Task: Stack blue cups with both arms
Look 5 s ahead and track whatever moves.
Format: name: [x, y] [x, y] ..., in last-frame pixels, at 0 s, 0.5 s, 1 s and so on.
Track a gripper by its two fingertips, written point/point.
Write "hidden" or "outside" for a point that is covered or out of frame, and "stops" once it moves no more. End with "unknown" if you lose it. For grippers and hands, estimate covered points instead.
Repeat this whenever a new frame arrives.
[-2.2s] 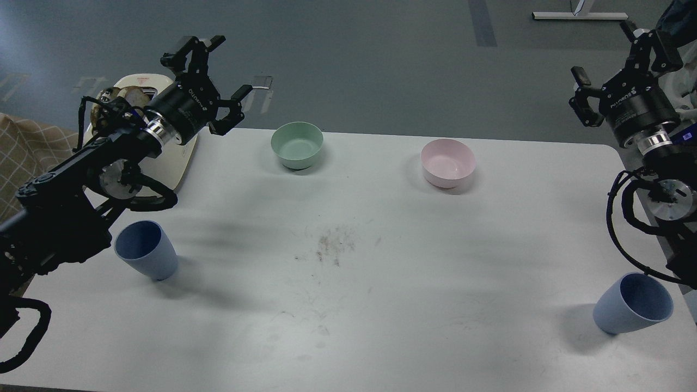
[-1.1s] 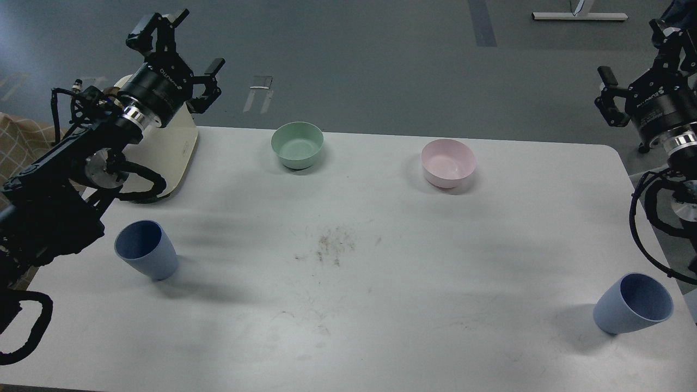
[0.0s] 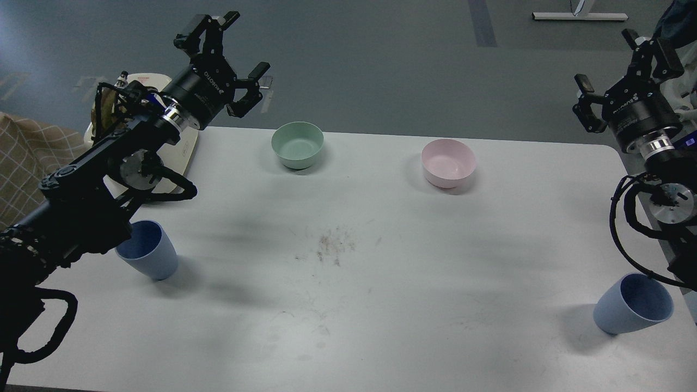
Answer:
blue cup: [147, 249] [147, 249] [147, 249] [147, 249] [147, 249] [147, 249] [147, 249] [147, 249] [147, 249] [171, 216] [275, 192]
robot's left gripper: [239, 14]/[267, 61] [254, 12]/[281, 60] [266, 12]/[286, 60] [253, 35]/[240, 62] [140, 165]/[103, 148] [143, 227]/[110, 213] [141, 239]/[115, 229] [146, 238]/[118, 228] [140, 236]/[140, 236] [154, 209]/[154, 209] [264, 164]/[264, 164]
robot's right gripper: [632, 31]/[584, 72] [621, 22]/[575, 64] [622, 19]/[575, 62] [627, 19]/[580, 63] [618, 25]/[574, 68] [612, 28]/[570, 72] [611, 32]/[570, 75] [617, 31]/[575, 74] [620, 30]/[578, 74] [621, 30]/[579, 74] [637, 19]/[592, 65]

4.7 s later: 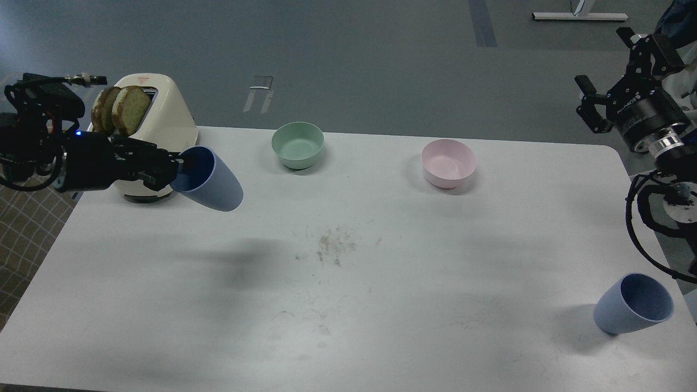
blue cup: [207, 179] [338, 205] [383, 229] [382, 248] [383, 255] stops
robot's left gripper: [193, 166]/[193, 166] [331, 185]/[331, 185] [384, 210]/[384, 210] [382, 233]/[382, 233] [388, 252]/[373, 217] [399, 179]/[375, 147] outside outside/[286, 27] [303, 7]/[295, 51] [302, 13]/[295, 57] [302, 14]/[294, 58]
robot's right gripper: [625, 29]/[582, 73] [648, 10]/[601, 57] outside outside outside outside outside/[626, 23] [651, 180]/[690, 178] [680, 289]/outside [643, 272]/[684, 251] [630, 284]/[669, 262]

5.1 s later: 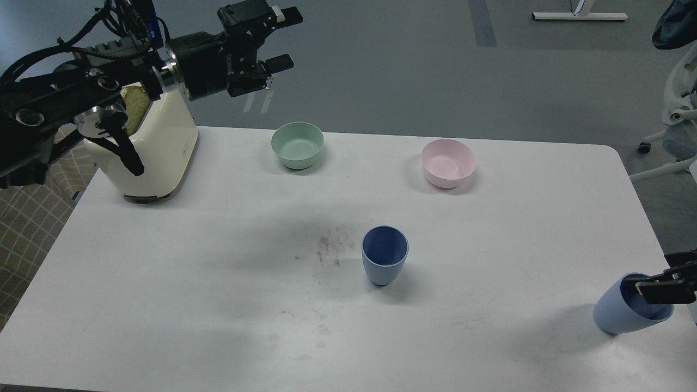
blue cup: [633, 304] [633, 304] [628, 306] [615, 282] [590, 217] [481, 173] [425, 197] [405, 214] [398, 224] [397, 233] [399, 236]
robot's left gripper: [302, 17]/[294, 60] [302, 21]/[295, 64] [301, 27]/[294, 68] [302, 27]/[294, 68] [314, 29]/[305, 71] [313, 28]/[305, 69] [312, 29]/[304, 71] [311, 30]/[303, 71] [305, 28]/[297, 70] stops
robot's right gripper: [628, 286]/[666, 265] [621, 297]/[656, 277] [630, 298]/[630, 298] [623, 282]/[623, 282] [606, 198]/[606, 198] [483, 148]/[483, 148] [425, 185]/[425, 185] [401, 210]/[401, 210] [395, 213]/[395, 213] [397, 222]/[397, 222] [397, 226]/[397, 226]

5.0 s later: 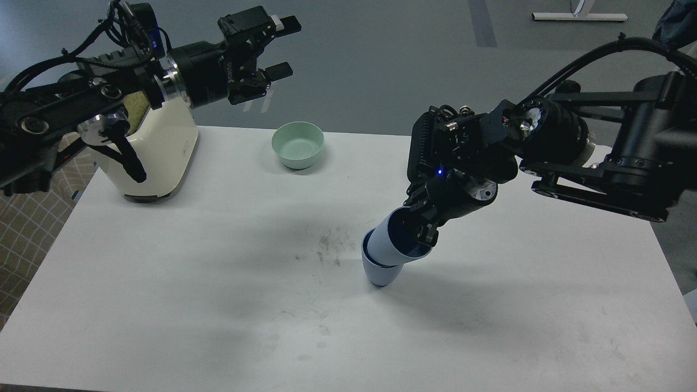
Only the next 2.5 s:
blue cup: [399, 236] [393, 243] [386, 244] stops
robot's left gripper: [300, 26]/[293, 68] [299, 25]/[293, 68] [300, 27]/[294, 69] [301, 27]/[295, 69] [282, 4]/[280, 49] [260, 12]/[273, 56]
robot's right gripper: [397, 226]/[397, 226] [395, 230]/[396, 222] [394, 237]/[400, 207] [392, 177]/[409, 128] outside outside/[519, 27]

